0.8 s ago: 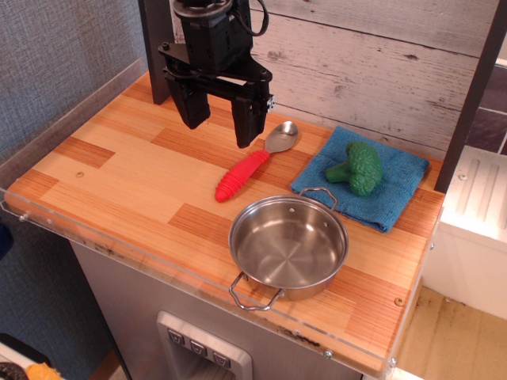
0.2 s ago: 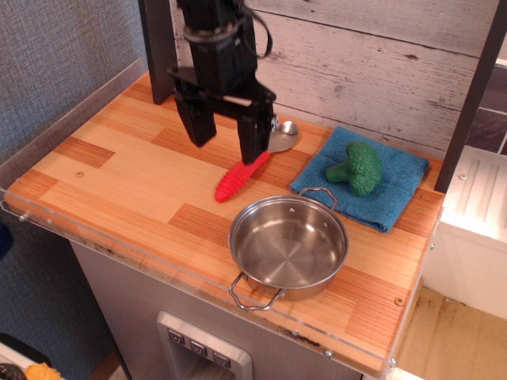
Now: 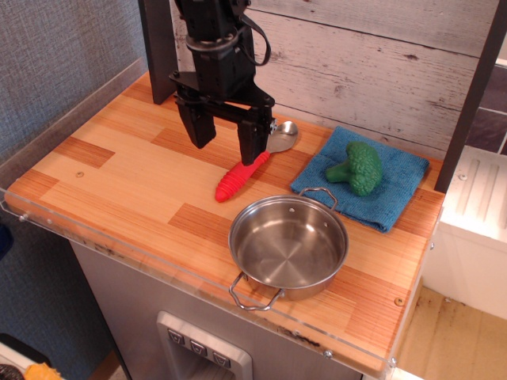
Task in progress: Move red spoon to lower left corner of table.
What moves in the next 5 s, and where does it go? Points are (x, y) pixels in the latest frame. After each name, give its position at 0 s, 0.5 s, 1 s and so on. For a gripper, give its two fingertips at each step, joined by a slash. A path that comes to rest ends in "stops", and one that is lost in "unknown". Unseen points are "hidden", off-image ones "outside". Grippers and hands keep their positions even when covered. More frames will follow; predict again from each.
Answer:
red-handled metal spoon: (257, 161) (257, 161) (257, 161) (257, 162) (257, 163) (217, 160) (152, 153) (101, 148) (104, 151) (104, 154) (108, 158)
black robot gripper: (203, 145)/(250, 162) (217, 148)/(262, 167) (235, 155)/(276, 175) (241, 163)/(271, 179) (238, 169)/(260, 180) (197, 165)/(220, 177) (132, 158)/(156, 169) (80, 153)/(105, 164) (83, 157)/(105, 167) (83, 157)/(106, 169) (79, 157)/(116, 173)

